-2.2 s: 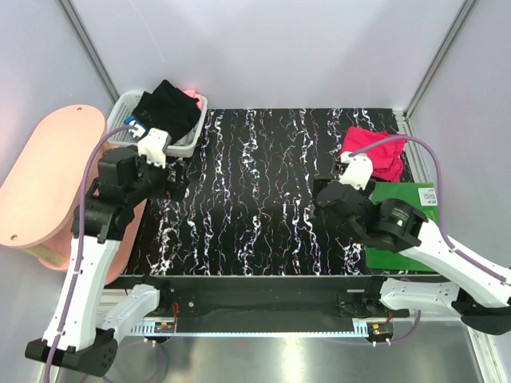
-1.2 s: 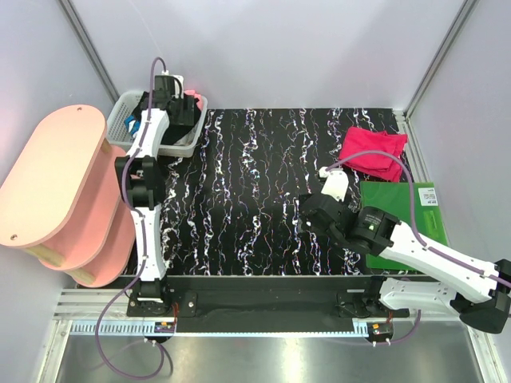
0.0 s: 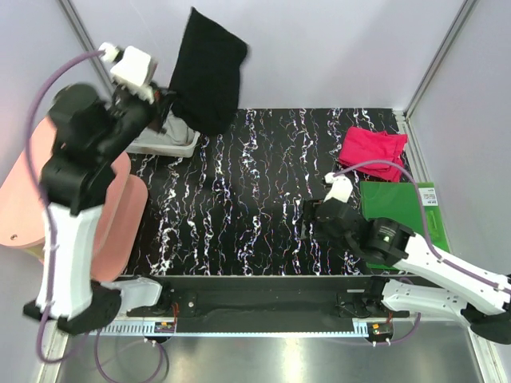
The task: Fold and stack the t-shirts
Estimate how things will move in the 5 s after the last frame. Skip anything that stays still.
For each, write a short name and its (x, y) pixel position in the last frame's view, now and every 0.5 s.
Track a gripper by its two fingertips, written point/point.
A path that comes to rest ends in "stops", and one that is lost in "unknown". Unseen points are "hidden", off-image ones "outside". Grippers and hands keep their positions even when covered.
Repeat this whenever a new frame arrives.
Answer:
black t-shirt with daisy print: (204, 76) (236, 221) (239, 228) (240, 233) (240, 233) (241, 232) (244, 224) (251, 225) (264, 234) (273, 244) (273, 245)
robot's left gripper: (177, 91)/(178, 91) (216, 189)/(216, 190) (232, 170)/(246, 184) (208, 165)/(230, 179) (198, 220)/(217, 232) (211, 229)/(214, 231) (209, 183)/(209, 183) (182, 165)/(182, 166) (188, 210)/(198, 226) (198, 211)/(209, 223) (217, 214)/(227, 222)
robot's right gripper: (297, 222)/(319, 221) (308, 213)/(328, 212) (280, 235)/(301, 229) (264, 240)/(285, 231) (253, 242)/(275, 232) (266, 217)/(278, 213) (276, 200)/(276, 200) (311, 177)/(311, 177) (323, 210)/(323, 210) (312, 218)/(328, 217) (317, 214)/(332, 215)

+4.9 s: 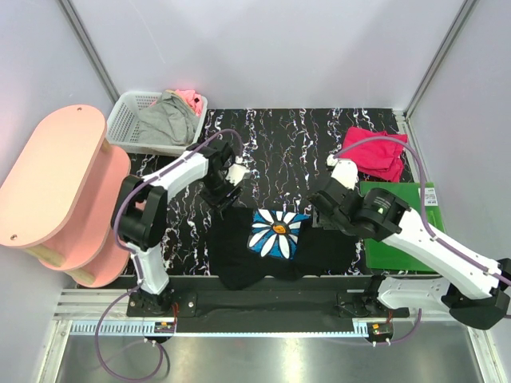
black t-shirt with daisy print: (273, 245) (273, 245) (273, 245) (273, 245) (273, 245) (270, 238) (252, 205) (242, 211) (240, 214) (242, 216) (243, 218)
robot's left gripper: (214, 208)/(225, 218) (222, 215)/(222, 215) (211, 166)/(217, 170) (212, 199)/(229, 207) (212, 202)/(228, 210) (222, 207)/(223, 207) (228, 147)/(228, 147) (198, 157)/(198, 158) (201, 176)/(201, 176) stops
robot's right gripper: (316, 215)/(332, 215) (319, 216)/(330, 216) (306, 218)/(316, 217) (307, 221)/(321, 220) (307, 222)/(320, 222) (307, 223)/(320, 222) (309, 223)/(320, 223) (298, 228)/(320, 226) (287, 226)/(307, 228) (290, 234)/(309, 235) (300, 235)/(321, 238)

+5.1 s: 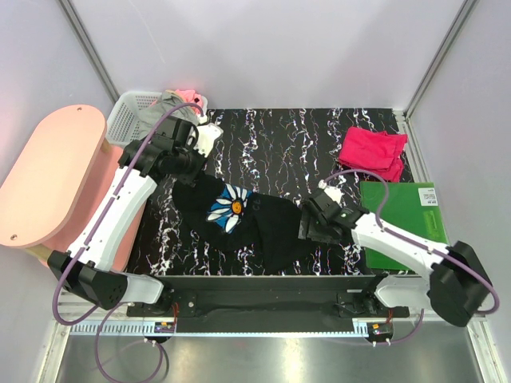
black t-shirt with daisy print: (244, 219) (242, 219) (241, 219) (240, 217) (227, 189) (230, 193) (237, 226) (268, 195) stops
robot's left gripper: (198, 176)/(198, 176) (198, 176)/(198, 176) (195, 178)/(195, 179) (193, 179)/(194, 180) (142, 115)/(143, 116) (98, 147)/(99, 147) (151, 139)/(151, 140) (169, 147)/(193, 162) (171, 186)/(192, 204) (178, 200)/(197, 216) (177, 204)/(196, 217)
robot's right gripper: (302, 234)/(322, 237) (306, 242)/(326, 245) (302, 235)/(317, 238) (301, 237)/(301, 237) (319, 169)/(319, 169) (353, 209)/(353, 209) (344, 202)/(344, 202) (343, 194)/(343, 194) (329, 179)/(351, 184) (335, 200)/(354, 209) (327, 235)/(345, 246)

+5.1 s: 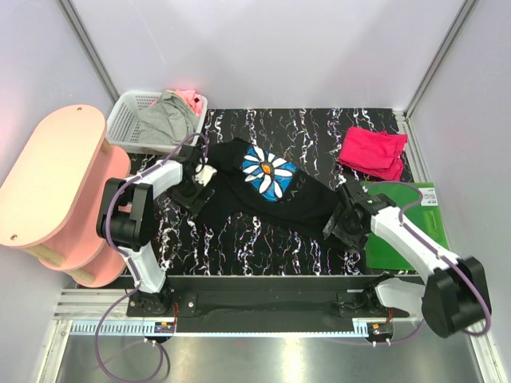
black t-shirt with daisy print: (270, 193) (270, 193) (270, 193) (270, 193) (270, 193) (269, 193) (266, 194) (262, 192) (264, 196) (265, 189) (255, 155)
robot's left gripper: (178, 204)/(196, 216) (183, 208)/(187, 211) (181, 210)/(183, 211) (176, 204)/(190, 212) (182, 204)/(189, 207) (185, 205)/(185, 205) (181, 207)/(181, 207) (176, 186)/(177, 186) (159, 172)/(159, 172) (166, 107)/(167, 107) (147, 78)/(147, 78)
robot's right gripper: (327, 238)/(345, 249) (332, 242)/(350, 254) (333, 242)/(341, 247) (334, 242)/(341, 247) (336, 241)/(343, 245) (332, 242)/(347, 251) (339, 246)/(339, 246) (344, 207)/(344, 207) (358, 212)/(358, 212) (336, 138)/(336, 138) (350, 94)/(350, 94)

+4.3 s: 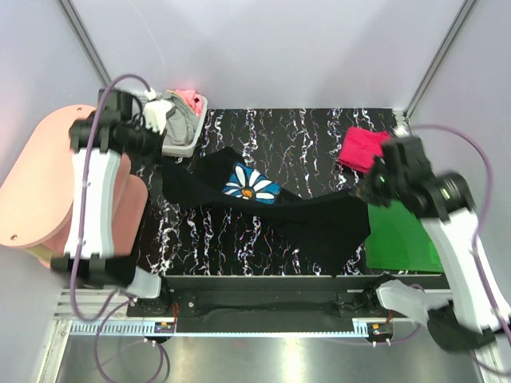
black t-shirt with daisy print: (269, 204) (260, 170) (250, 136) (265, 158) (265, 165) (247, 151) (243, 201) (262, 252) (266, 237) (269, 222) (269, 221)
robot's left gripper: (161, 161)/(161, 161) (171, 115)/(172, 115) (127, 57)/(127, 57) (136, 96)/(136, 96) (167, 64)/(167, 64) (135, 64)/(135, 64) (35, 158)/(36, 158) (132, 131)/(132, 131) (184, 124)/(185, 124) (189, 114)/(189, 114) (191, 113)/(191, 113)
robot's right gripper: (353, 191)/(353, 191) (346, 98)/(346, 98) (364, 91)/(364, 91) (383, 110)/(383, 110) (359, 91)/(359, 91) (389, 101)/(389, 101) (440, 181)/(440, 181) (385, 173)/(385, 173) (367, 166)/(367, 166) (353, 162)/(353, 162) (355, 155)/(355, 155)

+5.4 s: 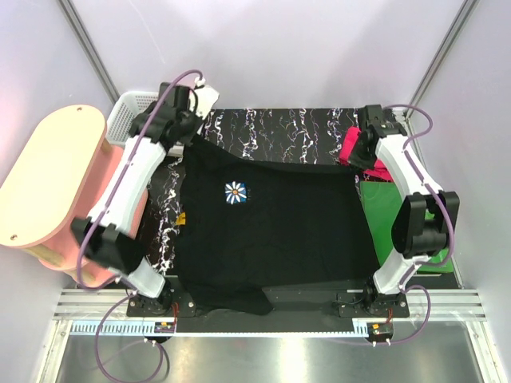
black t-shirt with daisy print: (269, 224) (269, 236) stops
robot's left gripper: (187, 132)/(187, 132) (196, 192)/(196, 192) (190, 213)/(191, 214) (184, 183)/(203, 196) (193, 176)/(208, 183) (180, 184)/(197, 190) (192, 193)/(199, 194) (194, 192)/(194, 192) (174, 184)/(174, 184) (200, 179)/(206, 184) (206, 203)/(211, 207)
robot's right gripper: (355, 169)/(355, 169) (361, 191)/(361, 191) (360, 216)/(360, 216) (353, 195)/(363, 200) (342, 191)/(349, 195) (341, 192)/(348, 196) (341, 193)/(347, 197) (340, 199)/(344, 201) (340, 199)/(344, 201) (338, 192)/(342, 194) (337, 191)/(341, 192)

